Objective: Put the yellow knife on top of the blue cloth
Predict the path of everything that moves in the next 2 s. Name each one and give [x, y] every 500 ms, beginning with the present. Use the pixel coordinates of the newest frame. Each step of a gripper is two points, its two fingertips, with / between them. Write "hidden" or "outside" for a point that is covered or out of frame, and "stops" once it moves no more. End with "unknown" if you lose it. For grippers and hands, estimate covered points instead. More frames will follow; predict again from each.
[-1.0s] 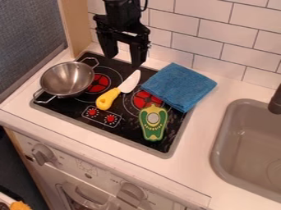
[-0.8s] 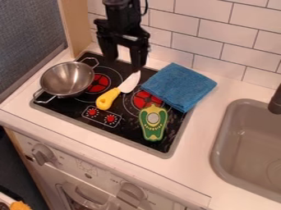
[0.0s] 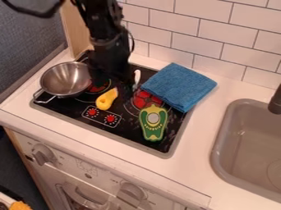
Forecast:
toy knife with yellow handle: [118, 90] [121, 90] [123, 91] [141, 72] [172, 54]
black robot gripper: [98, 87]/[125, 100] [95, 99]/[120, 109] [97, 103]/[112, 109] [116, 83]/[134, 88] [148, 66]/[167, 71]

